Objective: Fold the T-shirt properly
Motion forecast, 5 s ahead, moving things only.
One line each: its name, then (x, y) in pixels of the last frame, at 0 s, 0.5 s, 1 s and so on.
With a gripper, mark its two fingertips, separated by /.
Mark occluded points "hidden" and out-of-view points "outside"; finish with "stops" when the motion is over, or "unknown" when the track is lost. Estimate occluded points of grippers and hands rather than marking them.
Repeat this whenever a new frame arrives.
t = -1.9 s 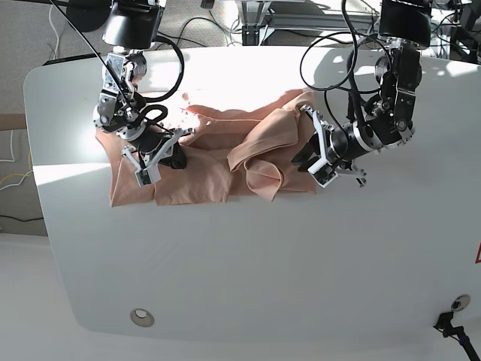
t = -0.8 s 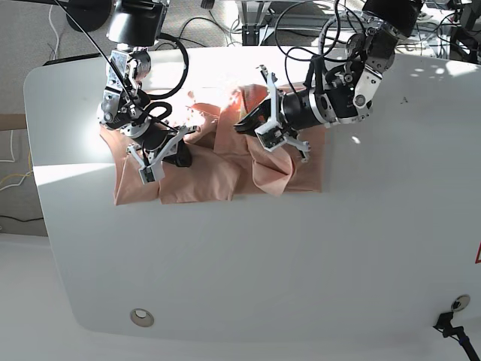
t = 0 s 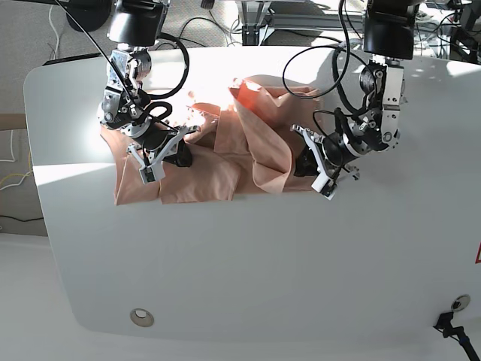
peach T-shirt: (215, 143) (215, 143) (215, 142) (216, 142) (218, 142) (219, 142) (222, 141) (237, 143) (258, 144) (268, 146) (272, 147)
robot's left gripper: (297, 177)/(297, 177) (237, 181)/(237, 181) (307, 173)/(307, 173) (315, 161)/(314, 160) (318, 161)/(317, 160) (322, 160)/(321, 160) stops
robot's right gripper: (186, 164)/(186, 164) (186, 164)/(186, 164) (186, 165)/(186, 165) (178, 178)/(173, 180) (125, 166)/(92, 163) (128, 145)/(103, 139) (169, 155)/(151, 154) (159, 160)/(157, 160) (250, 173)/(248, 173) (282, 166)/(275, 168) (337, 174)/(319, 180)

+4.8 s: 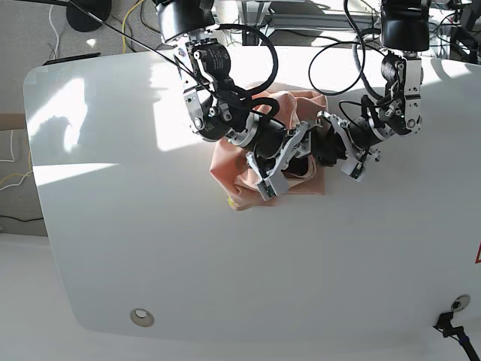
peach T-shirt: (271, 147) (274, 147) (278, 146) (281, 146) (282, 146) (283, 147) (283, 147) (286, 151) (288, 154) (285, 156) (274, 157)
robot's left gripper: (322, 159)/(321, 159) (332, 161)/(330, 161) (348, 188)/(337, 180) (325, 188)/(309, 173) (308, 177)/(289, 155) (312, 172)/(303, 160) (336, 212)/(325, 203) (342, 201)/(331, 191) (321, 144)/(309, 133) (322, 143)/(312, 132) (359, 190)/(348, 180)
robot's right gripper: (324, 170)/(306, 176) (334, 180)/(316, 187) (279, 171)/(261, 175) (271, 148)/(253, 154) (270, 144)/(252, 149) (269, 144)/(252, 149) (268, 144)/(250, 149) (273, 158)/(254, 166) (277, 200)/(259, 205) (254, 180)/(238, 180) (245, 143)/(228, 146)

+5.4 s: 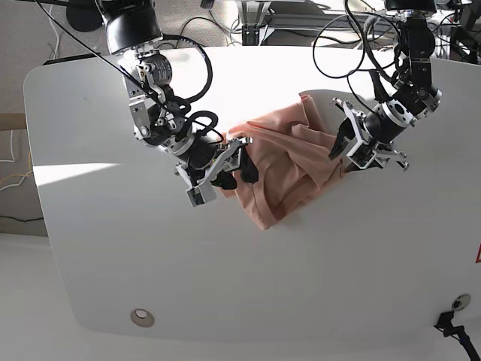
robot's left gripper: (354, 176)/(341, 165) (327, 151)/(316, 141) (345, 183)/(333, 173) (357, 182)/(336, 166) (333, 181)/(329, 177) (346, 209)/(342, 205) (383, 227)/(378, 223) (320, 159)/(315, 155) (315, 148)/(311, 144) (327, 169)/(322, 165) (311, 153)/(307, 150)
robot's right gripper: (254, 185)/(236, 191) (237, 171)/(220, 172) (236, 154)/(219, 156) (237, 154)/(221, 156) (237, 153)/(221, 156) (238, 153)/(221, 156) (240, 161)/(223, 165) (252, 200)/(234, 205) (229, 187)/(213, 187) (245, 165)/(228, 171) (224, 152)/(224, 152)

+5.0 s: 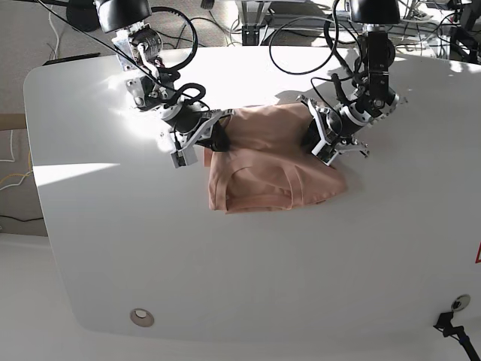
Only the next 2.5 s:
robot's left gripper: (311, 153)/(307, 150) (363, 173)/(358, 171) (373, 83)/(367, 82) (363, 12)/(358, 11) (337, 8)/(333, 8) (334, 6)/(330, 6)
robot's right gripper: (224, 152)/(224, 152) (175, 151)/(175, 151) (149, 77)/(148, 77) outside outside (182, 12)/(182, 12)

